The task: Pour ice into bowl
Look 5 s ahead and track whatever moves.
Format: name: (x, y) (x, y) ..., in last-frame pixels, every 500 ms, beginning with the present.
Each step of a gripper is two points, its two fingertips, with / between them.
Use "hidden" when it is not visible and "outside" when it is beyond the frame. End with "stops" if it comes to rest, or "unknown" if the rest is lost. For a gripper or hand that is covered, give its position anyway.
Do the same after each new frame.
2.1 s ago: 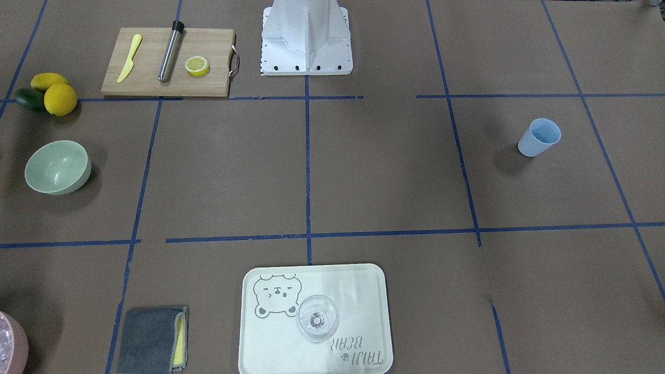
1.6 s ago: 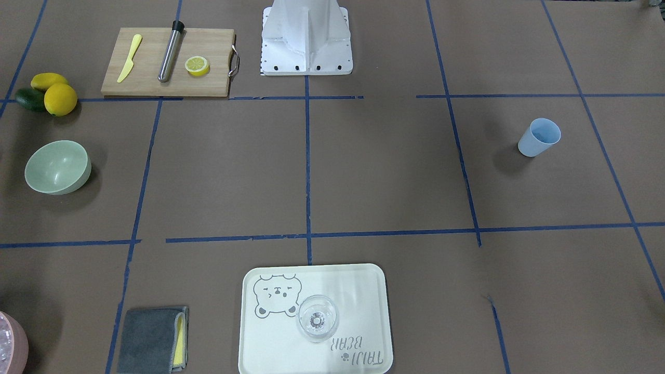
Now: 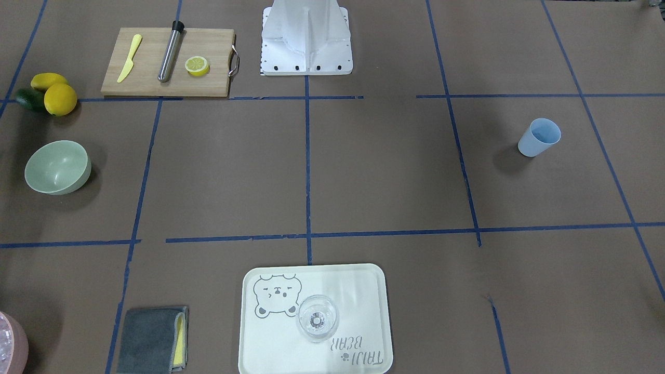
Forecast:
green bowl: (58, 168) (58, 168) (58, 168) (72, 164) (121, 157) (232, 146) (303, 146) (342, 149) (345, 155) (348, 160) (348, 160)
robot's left gripper: outside outside outside outside outside/(658, 144) (641, 166)/(599, 148) (577, 159)/(540, 138) (562, 142)/(527, 124) (549, 135)/(515, 127) (583, 119)/(547, 115) (569, 116)/(535, 112)
robot's right gripper: outside (37, 167)/(1, 172) (50, 171)/(20, 172) (46, 172)/(42, 172) (96, 163)/(94, 163) (227, 146)/(225, 146) (308, 139)/(306, 138) (328, 154)/(326, 154) (344, 156)/(321, 149) stops

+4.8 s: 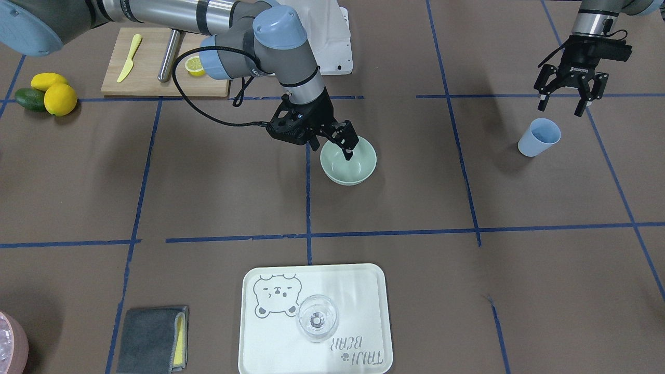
light blue cup: (539, 137) (539, 137) (539, 137) (543, 144) (543, 144) (543, 145) (542, 145) (542, 146) (546, 148) (513, 146) (471, 144)
robot's left gripper: (577, 117)/(542, 112) (559, 117)/(527, 113) (561, 132)/(528, 130) (561, 139)/(528, 138) (556, 145)/(524, 145) (548, 150)/(515, 150) (549, 153)/(516, 153) (554, 158)/(520, 159) (556, 161)/(527, 162) (550, 160)/(523, 159) (484, 163)/(455, 158)
robot's right gripper: (349, 158)/(318, 150) (345, 158)/(314, 149) (328, 147)/(298, 140) (326, 143)/(296, 136) (325, 138)/(295, 131) (326, 136)/(295, 129) (325, 137)/(294, 130) (324, 137)/(294, 130) (324, 138)/(293, 130) (314, 138)/(284, 130) (248, 151)/(217, 143)

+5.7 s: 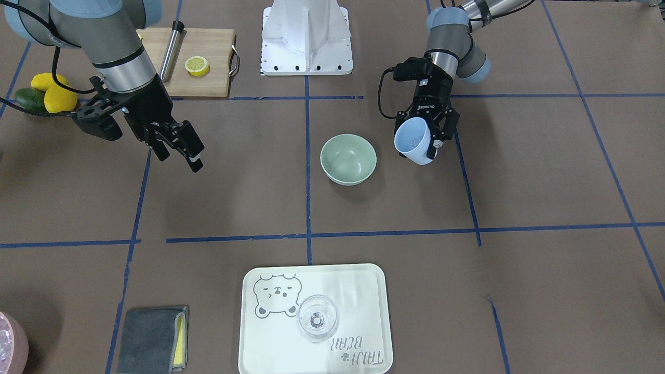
light blue cup: (415, 140) (394, 141) (381, 141) (382, 138) (388, 137) (397, 136) (408, 136) (428, 136) (475, 131) (522, 126) (534, 131)
robot's left gripper: (426, 159)/(403, 158) (394, 159)/(382, 162) (384, 151)/(385, 159) (382, 147)/(391, 156) (381, 145)/(394, 154) (390, 142)/(397, 152) (415, 147)/(406, 155) (446, 149)/(424, 153) (488, 147)/(459, 147) (534, 143)/(505, 143) (545, 148)/(518, 147)
robot's right gripper: (194, 172)/(163, 161) (173, 180)/(142, 168) (169, 181)/(138, 169) (168, 180)/(137, 167) (162, 181)/(132, 168) (162, 181)/(132, 167) (162, 178)/(132, 165) (163, 174)/(133, 162) (164, 173)/(133, 161) (161, 170)/(130, 159) (150, 173)/(118, 162)

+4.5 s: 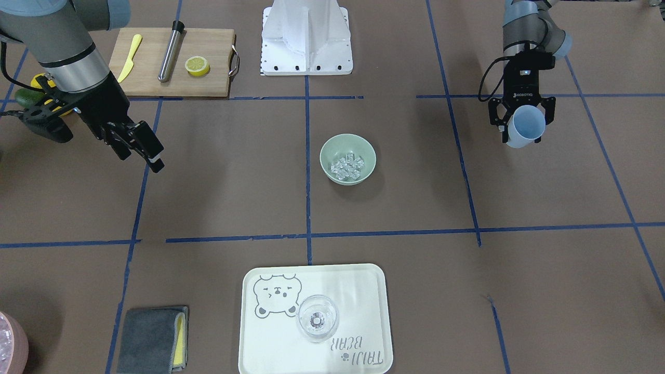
light blue cup: (525, 126) (534, 131) (543, 136) (543, 140) stops
robot's left gripper: (535, 143)/(506, 143) (546, 149)/(519, 148) (552, 152)/(526, 152) (552, 156)/(526, 155) (547, 160)/(522, 159) (551, 161)/(521, 160) (553, 157)/(518, 156) (558, 143)/(522, 137) (559, 136)/(526, 124) (605, 136)/(570, 123) (645, 164)/(604, 151)
robot's right gripper: (160, 170)/(129, 159) (150, 173)/(118, 163) (149, 172)/(117, 162) (150, 171)/(117, 161) (151, 170)/(118, 160) (152, 169)/(120, 160) (153, 168)/(121, 158) (155, 166)/(122, 157) (164, 154)/(132, 147) (213, 135)/(180, 131) (284, 123)/(252, 120)

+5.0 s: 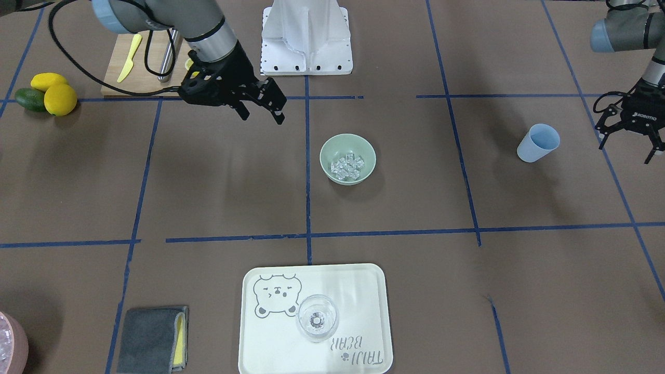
green bowl: (348, 160) (348, 160) (348, 160) (348, 160) (293, 157) (231, 153) (181, 154) (138, 157) (94, 160) (87, 165) (89, 169)
ice cubes: (347, 166) (347, 166) (347, 166) (347, 166) (297, 162) (240, 158) (192, 158) (150, 161) (109, 164) (101, 168) (103, 171)
robot's left gripper: (642, 160)/(601, 147) outside/(631, 176) outside/(639, 181) outside/(641, 180) outside/(643, 176) outside/(640, 176) outside/(636, 178) stops
robot's right gripper: (279, 123)/(247, 119) (326, 137)/(294, 132) (337, 152)/(307, 146) (332, 155)/(322, 152) (299, 136)/(297, 136) (215, 142)/(214, 142) (117, 157)/(116, 157) (62, 158)/(60, 158) (63, 162)/(62, 162) (69, 169)/(67, 169) (76, 165)/(51, 165)

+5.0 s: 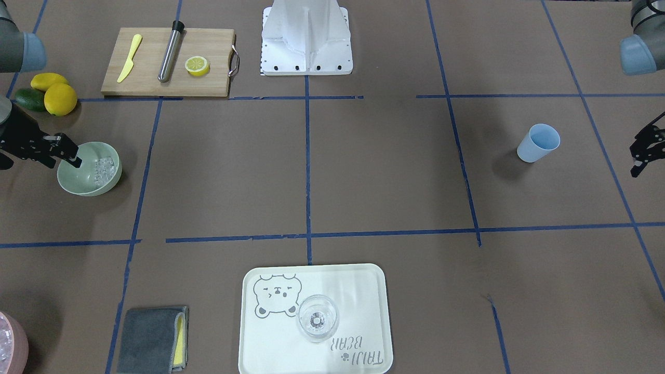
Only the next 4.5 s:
robot's left gripper: outside/(634, 175) outside/(654, 175) outside outside outside outside outside outside outside outside
robot's right gripper: (78, 166)/(55, 166) (8, 164)/outside outside outside outside outside outside stops

